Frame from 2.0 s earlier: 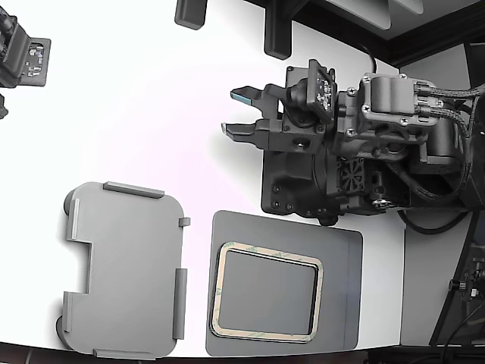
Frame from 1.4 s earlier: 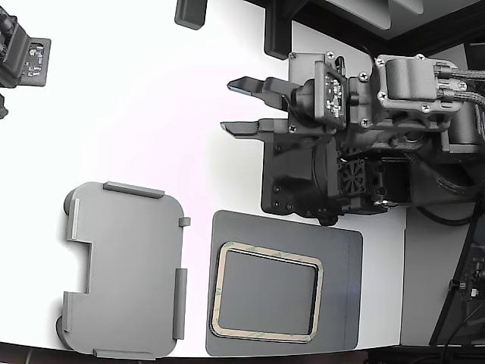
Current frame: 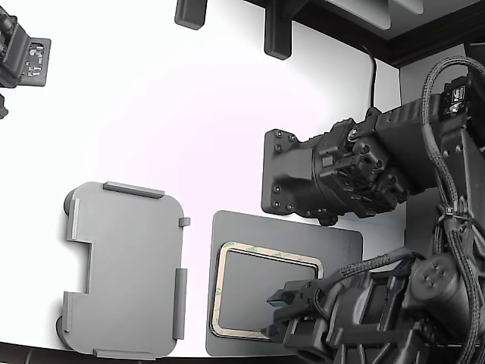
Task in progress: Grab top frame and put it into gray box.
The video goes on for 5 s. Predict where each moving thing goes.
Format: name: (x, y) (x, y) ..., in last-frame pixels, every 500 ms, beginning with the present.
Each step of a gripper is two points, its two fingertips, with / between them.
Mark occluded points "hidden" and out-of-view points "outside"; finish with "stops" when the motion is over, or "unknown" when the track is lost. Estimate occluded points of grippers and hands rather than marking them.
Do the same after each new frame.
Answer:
rectangular frame with beige tape: (268, 293) (268, 293) (268, 293) (268, 293) (268, 293) (268, 293) (272, 295) (278, 300) (292, 317) (247, 327) (202, 337)
black robot gripper: (267, 301)/(261, 331) (284, 326)/(280, 353) (295, 329)/(291, 355) (296, 331)/(292, 357) (292, 328)/(289, 351) (289, 331)/(286, 346) (292, 334)/(290, 346) (298, 340)/(295, 348) (315, 354)/(309, 362) (269, 319)/(263, 327) (222, 283)/(218, 292)

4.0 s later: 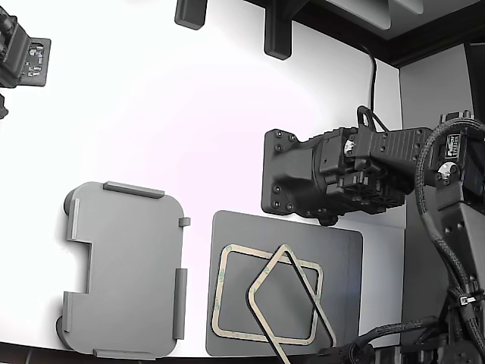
rectangular frame with beige tape: (292, 317) (247, 327) (202, 337) (161, 310) (139, 283) (133, 277) (132, 275) (133, 273) (132, 271) (129, 270) (128, 270)
black robot gripper: (315, 354)/(309, 362) (269, 319)/(263, 327) (222, 283)/(218, 292) (195, 258)/(193, 265) (184, 247)/(182, 252) (177, 244)/(176, 249) (176, 242)/(175, 247) (177, 240)/(176, 245) (177, 239)/(175, 243) (174, 237)/(173, 242) (172, 238)/(170, 239)

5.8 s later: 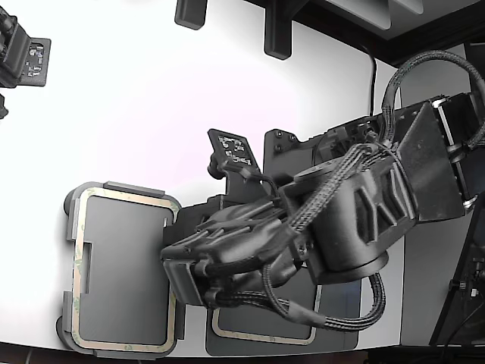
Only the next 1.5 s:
black robot gripper: (170, 240)/(164, 230) (184, 167)/(176, 168) (229, 74)/(219, 106) (230, 89)/(222, 123)

